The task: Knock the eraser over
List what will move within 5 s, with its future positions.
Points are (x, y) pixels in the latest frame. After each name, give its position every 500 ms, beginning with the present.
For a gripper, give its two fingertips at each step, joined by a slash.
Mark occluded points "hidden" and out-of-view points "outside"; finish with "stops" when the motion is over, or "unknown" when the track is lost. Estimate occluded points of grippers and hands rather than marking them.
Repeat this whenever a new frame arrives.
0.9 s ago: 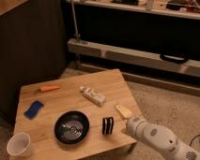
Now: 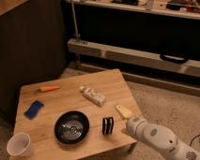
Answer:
black and white striped eraser: (108, 126) (108, 126) (108, 126) (108, 126) (108, 126) (108, 126) (108, 126) (108, 126) (108, 125) (105, 120) (103, 116)
small white bottle: (93, 96) (93, 96) (93, 96) (93, 96) (93, 96) (93, 96) (93, 96) (93, 96) (93, 96) (93, 93) (93, 90)
robot's right gripper: (120, 127)/(113, 107) (120, 127)/(113, 107) (120, 127)/(113, 106) (117, 125)/(110, 106) (111, 120)/(109, 113) (114, 117)/(113, 116) (114, 122)/(113, 121) (114, 125)/(113, 124) (112, 127)/(111, 126) (104, 126)/(104, 124) (100, 123)/(99, 122)

